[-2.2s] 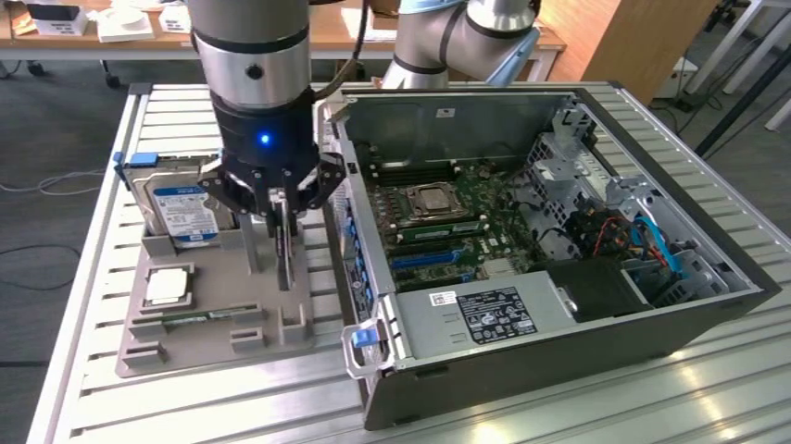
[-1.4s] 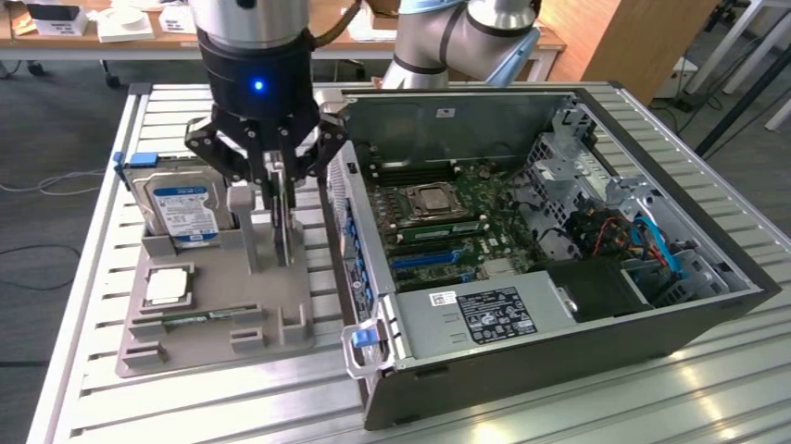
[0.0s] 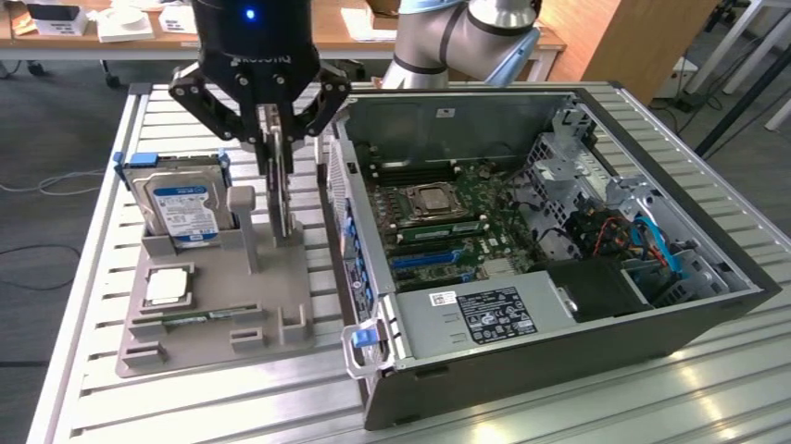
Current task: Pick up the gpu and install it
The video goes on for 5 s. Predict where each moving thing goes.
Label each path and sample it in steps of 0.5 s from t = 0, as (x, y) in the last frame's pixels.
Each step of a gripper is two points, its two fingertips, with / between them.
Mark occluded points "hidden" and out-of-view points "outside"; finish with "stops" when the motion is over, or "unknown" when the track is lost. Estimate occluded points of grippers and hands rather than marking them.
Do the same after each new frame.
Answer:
green graphics card with black fan: (276, 175) (275, 161) (273, 148) (272, 136) (272, 132) (272, 128) (283, 126) (302, 126) (322, 125) (342, 125) (362, 124)
gripper: (286, 170)/(267, 171) (285, 156)/(265, 157) (284, 145)/(264, 146) (283, 134)/(262, 135) (282, 127)/(261, 127) (282, 126)/(261, 127) (291, 125)/(270, 126) (308, 125)/(287, 125) (326, 124)/(306, 124) (343, 123)/(324, 124) (362, 122)/(342, 123)

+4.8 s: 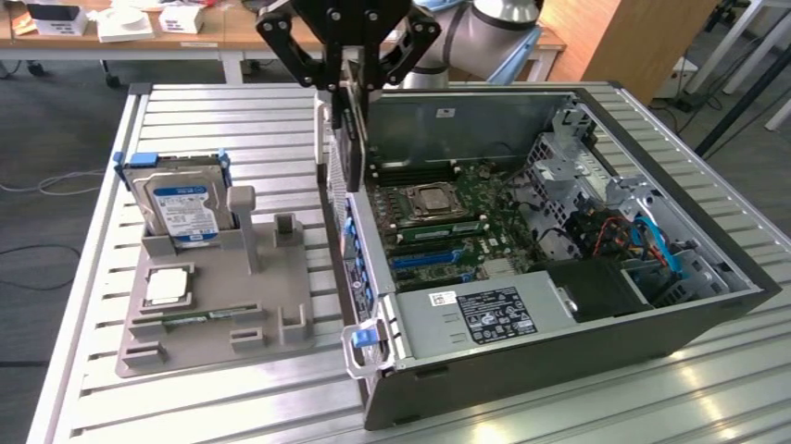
green graphics card with black fan: (353, 125) (374, 124) (394, 123) (412, 123) (429, 123) (446, 123) (461, 123) (476, 123) (491, 122) (501, 122) (508, 121)
gripper: (354, 123)/(335, 123) (373, 122)/(354, 122) (392, 121)/(373, 121) (409, 120)/(391, 121) (427, 119)/(409, 120) (444, 118)/(427, 119) (461, 118)/(444, 118) (476, 117)/(459, 117) (490, 116)/(474, 117) (503, 116)/(487, 116) (515, 115)/(500, 116)

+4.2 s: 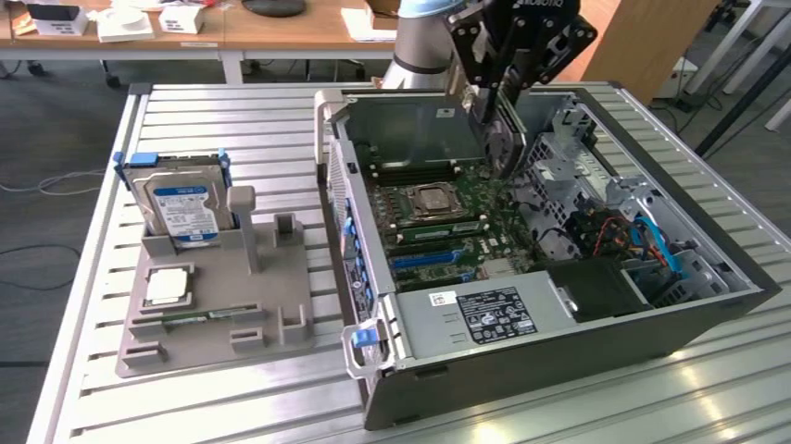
green graphics card with black fan: (497, 122) (504, 121) (511, 121) (518, 120) (519, 120) (519, 120) (519, 120) (519, 118) (518, 117) stops
gripper: (496, 116)/(479, 117) (509, 115)/(492, 116) (520, 115)/(504, 115) (528, 114)/(512, 115) stops

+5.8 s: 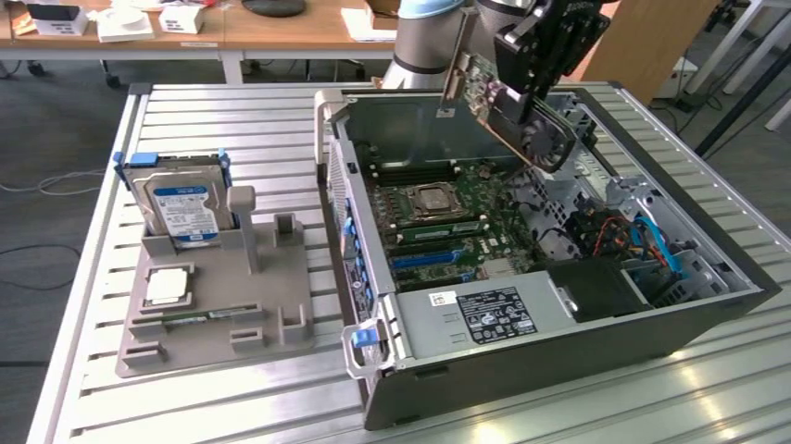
green graphics card with black fan: (510, 111) (508, 111) (506, 111) (504, 111) (502, 111) (500, 112) (498, 113) (496, 115) (495, 116) stops

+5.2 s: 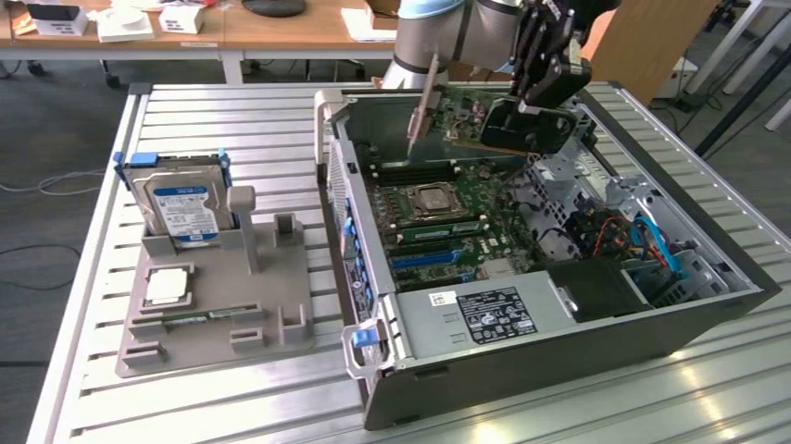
green graphics card with black fan: (492, 121) (492, 121) (492, 122) (493, 123) (495, 124) (495, 125) (494, 127) (493, 131) (491, 137) (489, 142) (487, 146)
gripper: (509, 116)/(513, 127) (508, 117)/(513, 128) (507, 118)/(514, 128) (508, 118)/(515, 129) (512, 119)/(518, 129) (511, 121)/(517, 131) (510, 122)/(517, 133) (510, 125)/(516, 135) (507, 130)/(513, 141) (505, 137)/(511, 147) (503, 141)/(509, 152)

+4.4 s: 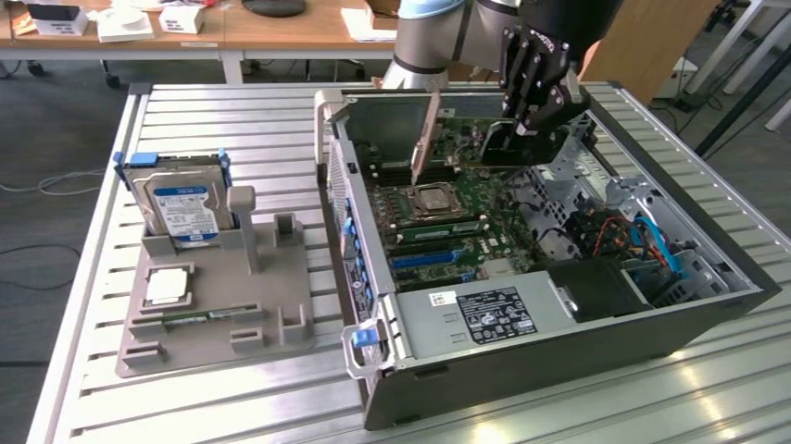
green graphics card with black fan: (489, 142) (488, 145) (486, 149) (486, 149) (486, 149) (486, 148) (484, 152) (483, 154) (482, 156) stops
gripper: (505, 135)/(511, 146) (503, 140)/(509, 151) (502, 143)/(508, 154) (502, 143)/(508, 154) (502, 142)/(507, 152) (501, 141)/(507, 152) (500, 144)/(506, 155) (499, 147)/(504, 158) (499, 148)/(504, 158) (498, 150)/(503, 161) (496, 154)/(502, 165)

